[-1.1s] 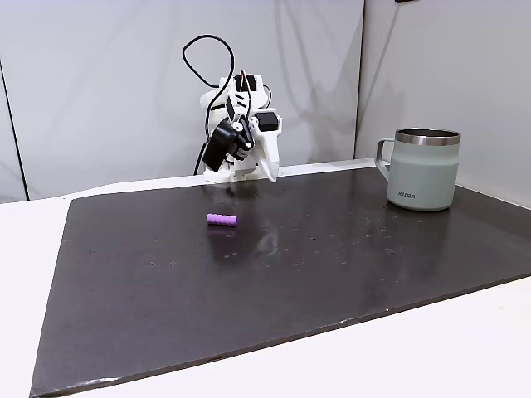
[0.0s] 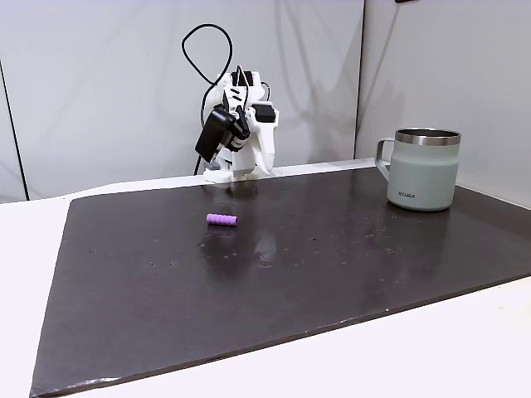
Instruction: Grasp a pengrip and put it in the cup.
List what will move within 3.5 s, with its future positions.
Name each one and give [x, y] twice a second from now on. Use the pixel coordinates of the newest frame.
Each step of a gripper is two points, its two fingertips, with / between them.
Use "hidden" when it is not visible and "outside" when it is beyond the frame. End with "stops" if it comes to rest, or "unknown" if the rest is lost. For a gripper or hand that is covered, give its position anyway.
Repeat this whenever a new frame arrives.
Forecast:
purple pen grip: [222, 220] [222, 220] [222, 220] [222, 220] [231, 213] [281, 177] [330, 141] [369, 113]
white robot gripper: [268, 173]/[265, 172] [262, 174]/[259, 172] [258, 192]/[255, 184] [238, 207]/[237, 199] [232, 211]/[233, 204] [283, 176]/[279, 171] [333, 141]/[326, 138] [374, 114]/[363, 111]

